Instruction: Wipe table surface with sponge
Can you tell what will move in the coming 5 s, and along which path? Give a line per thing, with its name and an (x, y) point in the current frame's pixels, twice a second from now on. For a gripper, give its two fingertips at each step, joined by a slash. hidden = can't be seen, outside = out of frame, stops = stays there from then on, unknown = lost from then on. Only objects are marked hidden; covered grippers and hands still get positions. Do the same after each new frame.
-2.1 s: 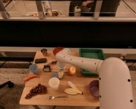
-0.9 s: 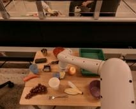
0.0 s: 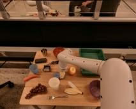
blue sponge: (57, 75) (56, 73) (56, 73) (56, 73) (56, 73) (56, 72) (57, 71) (57, 69) (56, 72) (55, 74) (55, 75)
robot's right gripper: (60, 74)/(60, 73) (59, 70)/(59, 69) (57, 66)/(57, 65) (58, 70)/(58, 69) (59, 70)/(58, 69) (60, 70)/(59, 69) (59, 67)/(59, 66) (60, 66)/(60, 66) (59, 68)/(59, 67) (57, 71)/(57, 71) (57, 73)/(57, 72)

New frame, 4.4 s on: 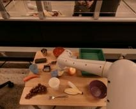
blue sponge: (55, 74) (55, 75) (56, 76) (57, 74) (58, 73) (58, 72) (57, 72) (54, 72) (52, 73) (51, 75) (54, 75)
robot's right gripper: (57, 71)/(57, 70) (57, 73)/(56, 72) (59, 74)/(58, 73) (60, 73)/(60, 72) (60, 70)/(60, 69) (60, 68)/(60, 67) (60, 68)/(60, 67) (60, 68)/(59, 68) (53, 70)/(53, 69) (53, 71)/(53, 71) (56, 73)/(56, 72)

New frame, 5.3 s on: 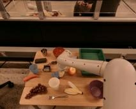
blue sponge: (55, 75) (57, 73) (57, 73) (56, 72) (53, 72) (53, 74) (55, 74) (57, 73) (55, 71) (53, 73) (54, 73)
robot's right gripper: (58, 72)/(58, 71) (59, 71)/(59, 70) (60, 70)/(59, 70) (59, 70)/(59, 69) (55, 69)/(55, 68) (54, 70)/(54, 70) (58, 72)/(57, 72) (60, 70)/(59, 69) (57, 68)/(57, 68) (56, 70)/(56, 69) (58, 72)/(58, 71)

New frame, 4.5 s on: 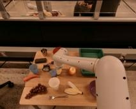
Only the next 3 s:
blue sponge: (53, 73) (54, 73) stops
robot's right gripper: (56, 70)/(56, 69) (58, 72)/(58, 71) (59, 70)/(59, 69) (59, 70)/(58, 67) (60, 76)/(57, 66) (60, 77)/(56, 65) (60, 76)/(56, 64)

